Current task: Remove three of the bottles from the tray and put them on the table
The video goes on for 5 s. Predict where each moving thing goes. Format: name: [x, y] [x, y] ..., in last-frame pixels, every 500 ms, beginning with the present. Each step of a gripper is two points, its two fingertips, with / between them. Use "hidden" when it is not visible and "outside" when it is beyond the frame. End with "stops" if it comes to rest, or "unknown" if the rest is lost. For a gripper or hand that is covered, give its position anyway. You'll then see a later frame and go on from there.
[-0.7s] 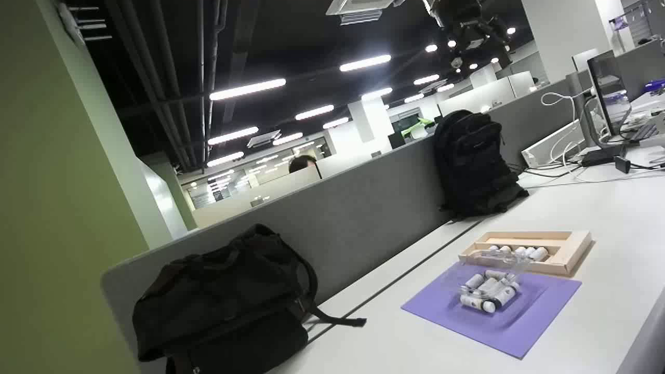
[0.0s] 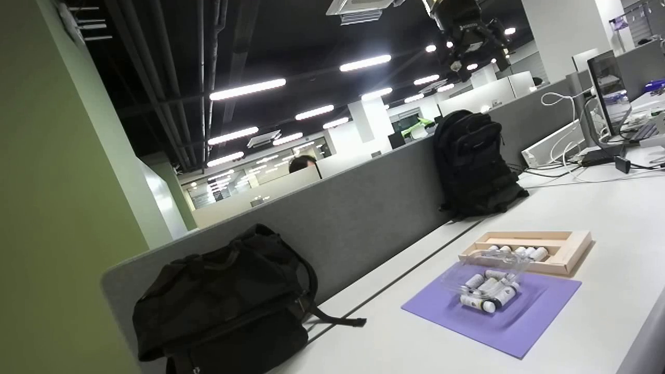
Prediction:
small white bottle: [537, 256] [537, 256] [537, 256] [537, 256] [537, 256] [537, 256] [537, 256] [537, 256] [536, 255] [529, 250] [522, 244]
black robot gripper: [462, 79]/[508, 63] [471, 103]/[514, 91] [479, 127]/[521, 119] [481, 158]/[522, 153] [483, 190]/[523, 186] [484, 219]/[524, 217] [485, 222]/[525, 220] [497, 235]/[535, 234] [510, 249]/[547, 248] [507, 249]/[540, 249] [503, 249]/[534, 250]

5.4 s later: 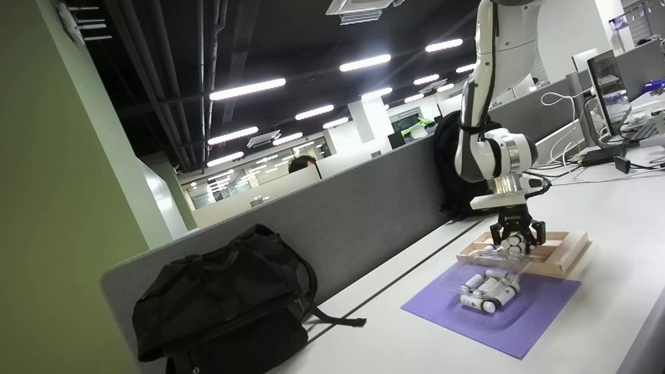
small white bottle: [508, 243] [500, 214] [527, 193] [553, 200] [557, 214] [551, 221] [546, 223] [547, 223] [547, 223] [540, 223] [534, 222]
small white bottle: [516, 248] [508, 218] [535, 197] [560, 205] [565, 220] [562, 224] [562, 224] [561, 223] [558, 223] [551, 223] [544, 222]
small white bottle: [516, 240] [509, 211] [536, 190] [563, 198] [568, 213] [570, 218] [572, 221] [571, 224] [568, 224] [560, 223] [554, 223]
black robot gripper: [501, 248]/[529, 250] [494, 219]/[519, 224] [521, 197]/[541, 205] [545, 204]/[568, 210] [550, 216]/[574, 221] [547, 218]/[577, 222] [545, 219]/[582, 224] [546, 219]/[583, 224] [542, 216]/[577, 220] [526, 198]/[560, 202] [513, 182]/[547, 185]

